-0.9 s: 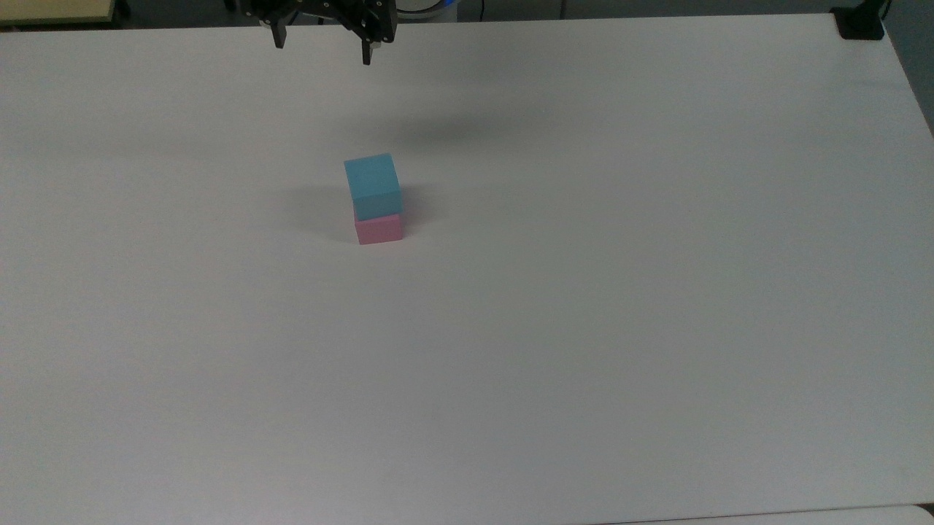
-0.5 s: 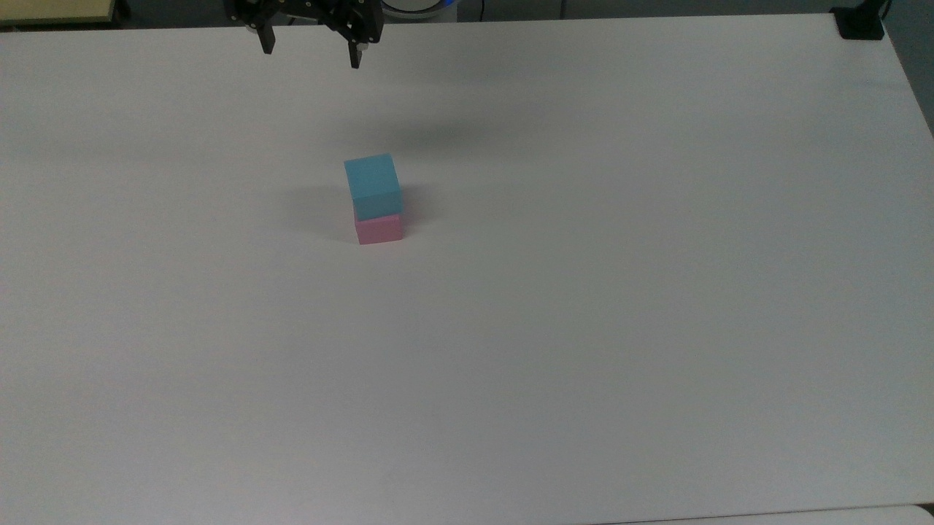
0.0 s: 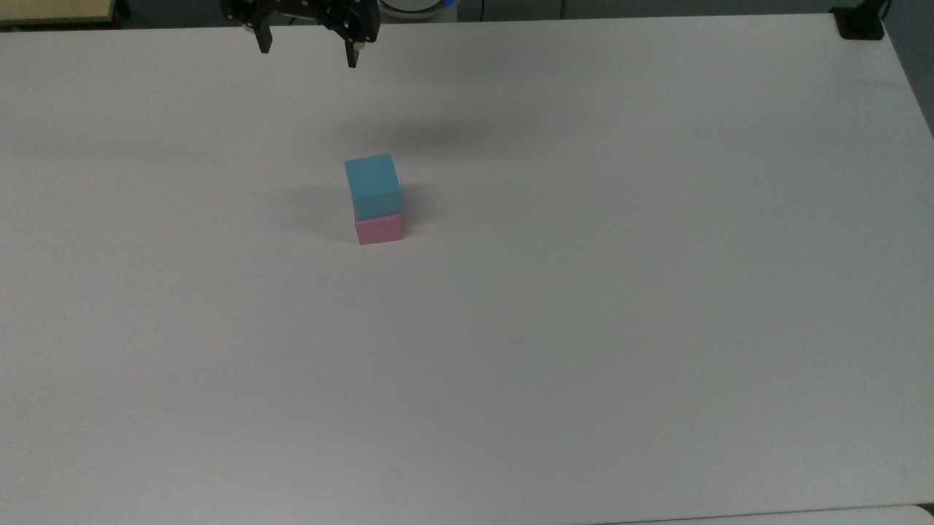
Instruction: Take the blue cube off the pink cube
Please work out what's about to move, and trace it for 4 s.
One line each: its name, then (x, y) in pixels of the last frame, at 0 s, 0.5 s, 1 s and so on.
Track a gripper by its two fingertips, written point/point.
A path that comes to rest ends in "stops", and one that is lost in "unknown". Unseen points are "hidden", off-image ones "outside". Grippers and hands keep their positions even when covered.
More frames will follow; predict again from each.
blue cube: (374, 187) (374, 187) (374, 187) (373, 187) (355, 187) (237, 207) (179, 269) (189, 293) (196, 308)
gripper: (271, 50)/(349, 62) (278, 60)/(357, 71) (318, 140)/(389, 134) (346, 190)/(410, 182) (335, 192)/(380, 188) (210, 210)/(258, 214) (150, 277)/(198, 282) (166, 317)/(216, 324) (151, 310)/(220, 325)

